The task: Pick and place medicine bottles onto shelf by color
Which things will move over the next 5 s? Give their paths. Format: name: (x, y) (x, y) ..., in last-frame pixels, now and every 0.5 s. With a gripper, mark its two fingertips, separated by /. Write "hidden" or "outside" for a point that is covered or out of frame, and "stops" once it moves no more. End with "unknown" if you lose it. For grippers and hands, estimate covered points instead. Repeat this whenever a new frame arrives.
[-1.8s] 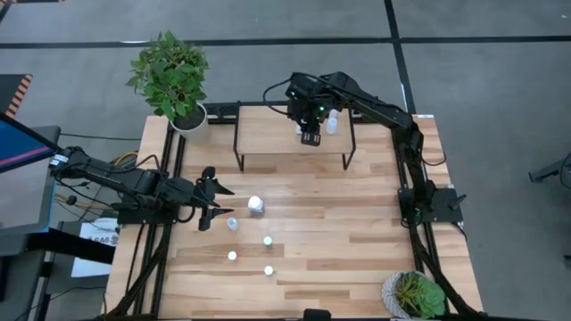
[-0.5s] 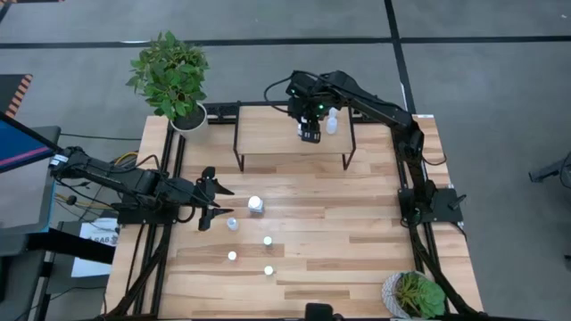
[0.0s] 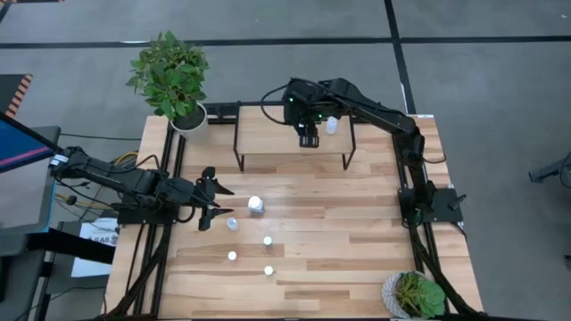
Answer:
large white medicine bottle: (256, 205) (256, 205) (263, 205) (277, 207) (294, 210) (295, 210) (296, 208) (298, 204) (300, 201) stops
robot's left gripper: (234, 195)/(234, 210) (238, 197)/(238, 211) (243, 197)/(244, 209) (272, 200)/(272, 210) (277, 201)/(276, 210) (245, 193)/(243, 203) (226, 192)/(226, 202) stops
robot's right gripper: (299, 130)/(300, 115) (311, 168)/(311, 153) (339, 184)/(340, 169) (343, 194)/(343, 177) (343, 200)/(343, 182) (340, 208)/(347, 193) (293, 234)/(299, 221) (284, 227)/(291, 216) (301, 220)/(309, 209) (304, 210)/(313, 200) (308, 203)/(317, 192)

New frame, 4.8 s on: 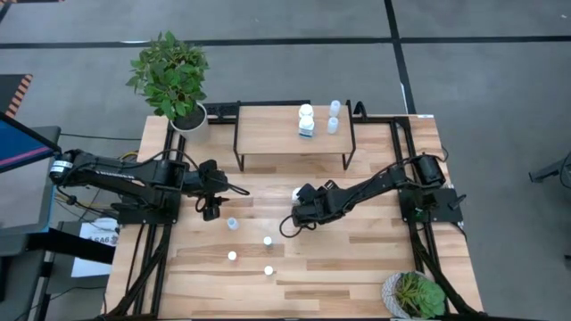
large white medicine bottle: (299, 197) (299, 197) (299, 197) (299, 197) (299, 197) hidden (299, 197) (299, 197) (299, 197) (299, 197) (301, 181)
robot's right gripper: (305, 203)/(315, 193) (314, 205)/(320, 191) (336, 188)/(340, 173) (326, 205)/(329, 190) (309, 204)/(312, 188) (299, 212)/(300, 193) (302, 202)/(303, 185) (299, 201)/(300, 183) (299, 205)/(299, 188) stops

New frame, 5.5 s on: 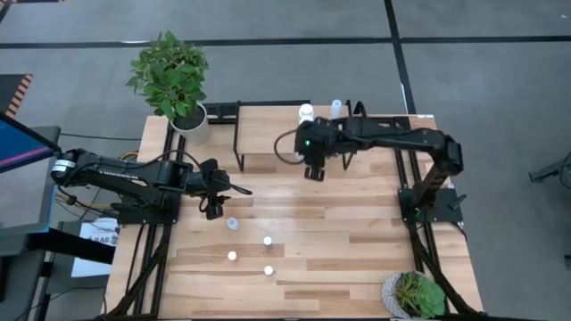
large white medicine bottle: (304, 154) (305, 145) (306, 139) (307, 133) (307, 129) (309, 134) stops
robot's right gripper: (304, 159)/(306, 149) (307, 146)/(309, 136) (304, 143)/(306, 133) (306, 141)/(308, 128) (305, 136)/(307, 122) (305, 139)/(307, 125) (305, 140)/(308, 127) (306, 139)/(308, 126) (304, 134)/(308, 119) (330, 153)/(333, 137) (347, 196)/(346, 179)

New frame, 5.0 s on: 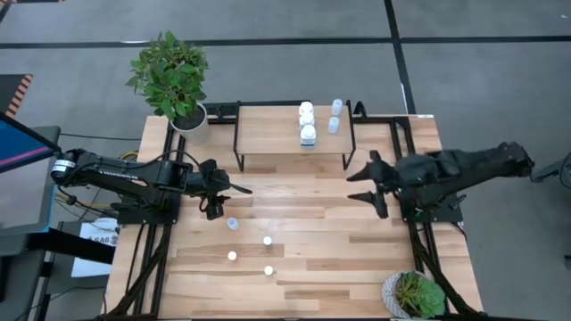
small translucent bottle: (233, 224) (233, 224) (233, 224) (233, 224) (233, 224) (233, 224) (233, 224) (233, 224) (233, 224) hidden (303, 166)
robot's left gripper: (229, 188)/(230, 197) (229, 188)/(231, 197) (230, 188)/(231, 198) (235, 192)/(236, 201) (242, 207)/(240, 217) (232, 210)/(230, 220) (230, 211)/(225, 227) (236, 215)/(231, 229) (237, 218)/(234, 226) (262, 199)/(260, 206) (305, 158)/(304, 165)
robot's right gripper: (347, 196)/(346, 179) (348, 194)/(348, 179) (358, 192)/(358, 177) stops

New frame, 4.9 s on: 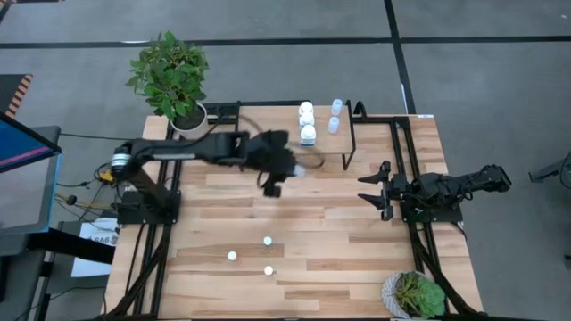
small translucent bottle: (297, 169) (326, 153) (328, 143) (331, 136) (331, 136) (331, 136) (327, 143) stops
robot's left gripper: (296, 164)/(295, 171) (325, 150)/(324, 157) (330, 137)/(329, 144) (332, 132)/(332, 139) (331, 128)/(331, 138) (331, 130)/(331, 141) (331, 140)/(330, 151) (298, 162)/(295, 173) (278, 168)/(275, 179) (258, 177)/(256, 188) (256, 184)/(256, 194)
robot's right gripper: (357, 195)/(357, 180) (357, 195)/(357, 180) (357, 195)/(357, 180) (357, 195)/(357, 180) (357, 195)/(357, 180) (357, 195)/(357, 180) (357, 195)/(357, 180) (357, 195)/(357, 180) (359, 191)/(359, 176) (371, 173)/(372, 156) (346, 135)/(352, 121)

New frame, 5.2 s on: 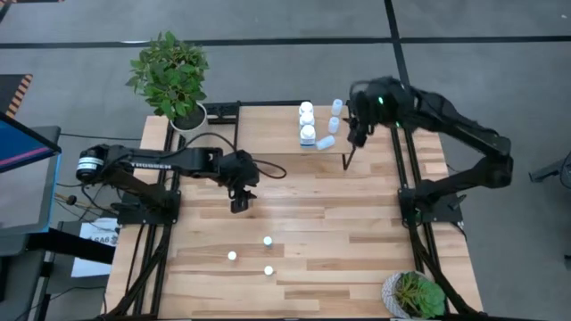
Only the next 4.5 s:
small translucent bottle: (326, 143) hidden hidden hidden (326, 143) (326, 143) (325, 143) hidden hidden (346, 125)
robot's left gripper: (256, 187)/(256, 197) (256, 189)/(257, 199) (254, 196)/(254, 206) stops
robot's right gripper: (341, 121)/(348, 107) (330, 116)/(335, 103) (328, 132)/(330, 114) (325, 150)/(324, 133) (322, 153)/(321, 136) (321, 152)/(319, 136) (321, 151)/(318, 135) (322, 146)/(321, 139) (334, 135)/(337, 129) (339, 130)/(344, 126)

